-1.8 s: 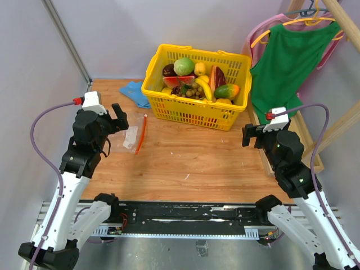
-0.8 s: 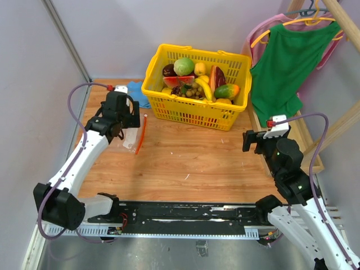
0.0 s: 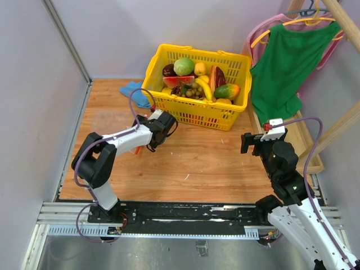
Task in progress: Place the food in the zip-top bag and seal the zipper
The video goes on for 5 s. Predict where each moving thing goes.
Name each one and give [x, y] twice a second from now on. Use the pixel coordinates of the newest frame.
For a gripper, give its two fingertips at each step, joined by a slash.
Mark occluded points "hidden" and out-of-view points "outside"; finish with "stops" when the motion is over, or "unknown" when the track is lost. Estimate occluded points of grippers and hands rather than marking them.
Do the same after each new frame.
clear zip-top bag with orange zipper: [118, 130] [118, 130] [119, 130] [126, 134] [146, 137] [159, 138] [169, 140] [175, 142] [176, 141] [177, 141] [182, 141]
robot's left gripper: [129, 133]/[144, 138] [130, 135]/[139, 140] [134, 137]/[134, 137] [141, 129]/[141, 129] [154, 131]/[154, 131] [166, 138]/[166, 138] [171, 137]/[171, 137] [173, 140]/[173, 140] [175, 141]/[175, 141] [172, 139]/[175, 139] [166, 131]/[175, 130]
robot's right gripper: [243, 135]/[266, 132] [243, 135]/[266, 132] [241, 135]/[264, 132] [230, 137]/[251, 130] [208, 135]/[228, 127] [188, 129]/[207, 124] [180, 129]/[195, 127] [180, 125]/[195, 123] [177, 125]/[189, 123] [182, 126]/[182, 126] [181, 128]/[181, 127]

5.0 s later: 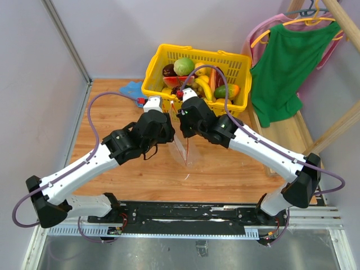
clear zip-top bag with orange zipper: [182, 141] [182, 141] [176, 147] [170, 152] [170, 152] [170, 151] [170, 150] [169, 149] [169, 149] [169, 148] [176, 142]
bunch of brown longans: [193, 91] [193, 91] [193, 91] [193, 91] [193, 91] [193, 91] [193, 91] [191, 91] [191, 89] [197, 86] [192, 98]
robot's left gripper: [166, 130]/[175, 130] [168, 133]/[169, 133] [157, 139]/[157, 139] [161, 140]/[161, 140] [165, 138]/[165, 138] [163, 136]/[163, 136] [162, 135]/[162, 135] [162, 135]/[162, 135] [164, 133]/[164, 133] [165, 133]/[165, 133] [167, 129]/[167, 129]
robot's right gripper: [181, 128]/[181, 128] [181, 129]/[181, 129] [196, 127]/[196, 127] [185, 134]/[188, 133] [186, 121]/[196, 116] [181, 94]/[194, 86] [173, 84]/[186, 76] [176, 83]/[179, 80] [183, 72]/[184, 71] [200, 59]/[201, 59] [197, 74]/[199, 74]

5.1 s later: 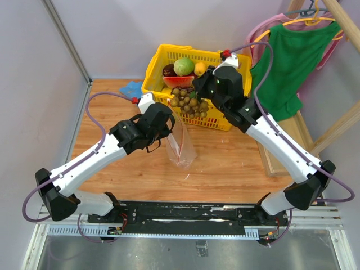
clear zip-top bag with orange zipper: [179, 140] [181, 143] [182, 147] [170, 151] [161, 151] [156, 146] [157, 144] [161, 145] [163, 146] [167, 147] [172, 147]
bunch of brown longans: [190, 103] [189, 112] [188, 120] [190, 127] [190, 132] [188, 136] [187, 138] [188, 135] [190, 137] [192, 140] [196, 139]
robot's left gripper: [167, 127]/[167, 127] [171, 133]/[171, 133] [176, 134]/[176, 134] [172, 132]/[172, 132] [171, 131]/[171, 131] [169, 129]/[169, 129] [170, 128]/[170, 128] [174, 131]/[174, 131] [179, 134]/[179, 134] [183, 134]/[183, 134] [187, 138]/[187, 138]
robot's right gripper: [194, 81]/[196, 82] [190, 85]/[192, 86] [194, 99]/[195, 100] [199, 104]/[200, 105] [195, 113]/[197, 114] [188, 115]/[189, 116] [184, 120]/[186, 120] [187, 114]/[188, 115] [188, 118]/[189, 119] [193, 118]/[195, 119] [197, 122]/[198, 123]

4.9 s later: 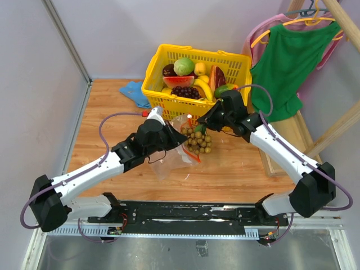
clear zip-top bag with orange zipper: [172, 146] [169, 152] [169, 147] [162, 156] [158, 157] [156, 156] [158, 153] [162, 152] [166, 152] [172, 147] [175, 151]
bunch of brown longans: [196, 139] [196, 143] [196, 143] [193, 145] [191, 145] [190, 146] [189, 146] [191, 144] [195, 140] [196, 138] [200, 139]
robot's left gripper: [187, 138]/[187, 138] [187, 138]/[187, 138] [182, 141]/[186, 140] [179, 138]/[179, 138] [173, 134]/[180, 133] [168, 141]/[178, 140] [174, 142]/[176, 142] [179, 141]/[179, 141] [188, 138]/[188, 138] [188, 141]/[188, 141] [195, 139]/[195, 139]
robot's right gripper: [198, 121]/[199, 122] [195, 125]/[196, 126] [195, 124]/[197, 125] [191, 127]/[192, 128] [190, 127]/[191, 128] [189, 127]/[190, 128] [187, 128]/[188, 129] [189, 127]/[190, 127] [190, 124]/[191, 125] [197, 118]/[197, 119] [199, 121]/[200, 122]

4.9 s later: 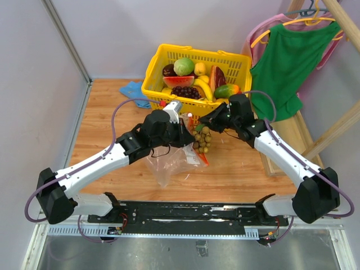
clear zip-top bag with orange zipper: [174, 151] [177, 147] [176, 147] [178, 148] [179, 151] [180, 154] [182, 154] [185, 152] [188, 150] [192, 155] [200, 153]
bunch of brown longans: [200, 139] [202, 140] [202, 142] [203, 142] [203, 142] [203, 143] [203, 143] [204, 142] [204, 142] [195, 153] [197, 156]
robot's left gripper: [195, 139]/[195, 139] [194, 137]/[194, 137] [193, 137]/[193, 137] [196, 140]/[196, 140] [199, 143]/[199, 143] [201, 141]/[201, 141] [200, 144]/[200, 144] [202, 141]/[202, 141] [201, 145]/[201, 145] [202, 143]/[202, 143] [199, 143]/[199, 143]
robot's right gripper: [199, 120]/[200, 121] [204, 123]/[205, 124] [207, 125]/[208, 126] [206, 124]/[207, 125] [204, 124]/[205, 125] [202, 125]/[203, 126] [203, 126]/[204, 127] [207, 123]/[208, 124] [203, 121]/[205, 123] [201, 123]/[206, 127] [201, 118]/[213, 122]

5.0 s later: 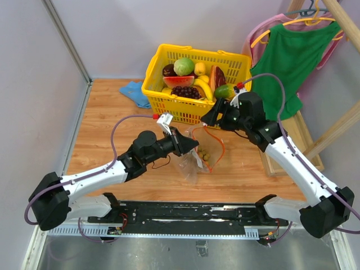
clear zip-top bag with orange zipper: [200, 153] [198, 154] [200, 152] [197, 148] [197, 141] [194, 140] [193, 139] [191, 140] [188, 142] [183, 143] [180, 144]
bunch of brown longans: [197, 156] [196, 156] [201, 154] [197, 150] [195, 146] [192, 146] [192, 146] [190, 146] [188, 147] [183, 148] [180, 149]
robot's left gripper: [199, 143]/[199, 143] [196, 143]/[196, 143] [193, 142]/[193, 142] [184, 133]/[184, 133] [181, 137]/[181, 137] [179, 136]/[179, 136] [173, 136]/[180, 135] [176, 124]/[182, 124] [172, 126]/[172, 126] [169, 127]/[169, 127] [169, 128]/[169, 128]
robot's right gripper: [202, 119]/[214, 122] [210, 143]/[221, 142] [215, 146]/[216, 146] [212, 135]/[212, 135] [210, 127]/[211, 127] [207, 126]/[208, 126] [203, 127]/[204, 127] [201, 127]/[201, 127] [202, 126]/[202, 126] [194, 115]/[203, 112] [211, 95]/[226, 90]

